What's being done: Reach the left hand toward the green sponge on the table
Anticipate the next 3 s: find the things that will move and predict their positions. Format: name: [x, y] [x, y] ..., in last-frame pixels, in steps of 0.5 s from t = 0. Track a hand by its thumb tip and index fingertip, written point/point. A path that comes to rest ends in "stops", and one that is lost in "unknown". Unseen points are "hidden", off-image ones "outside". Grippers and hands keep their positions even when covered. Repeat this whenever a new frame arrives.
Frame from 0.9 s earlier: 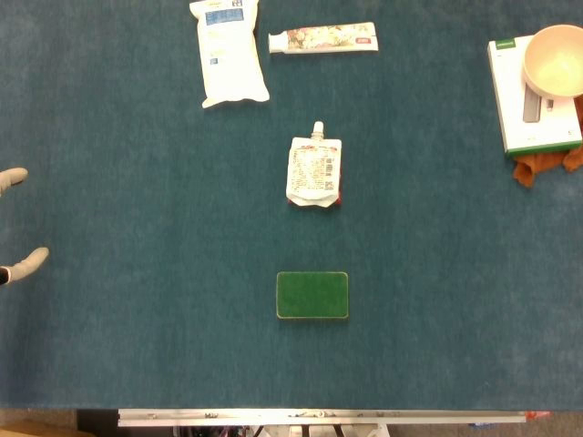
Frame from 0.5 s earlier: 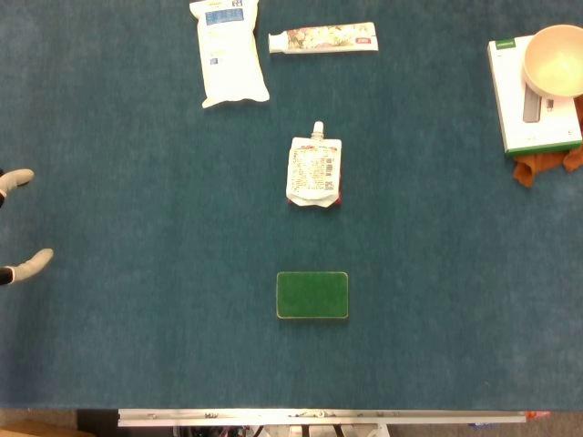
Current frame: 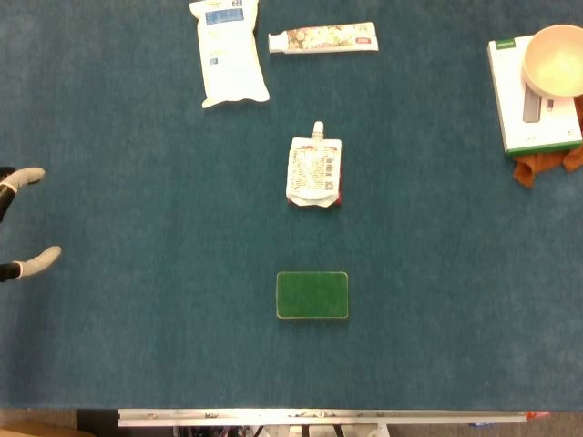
left five-fingered robot hand: [58, 249]/[42, 172] [62, 249]/[46, 172] [77, 255]/[65, 180] [135, 259]/[131, 185] [178, 266]/[201, 187] [164, 275]/[238, 218] [142, 277]/[247, 243]

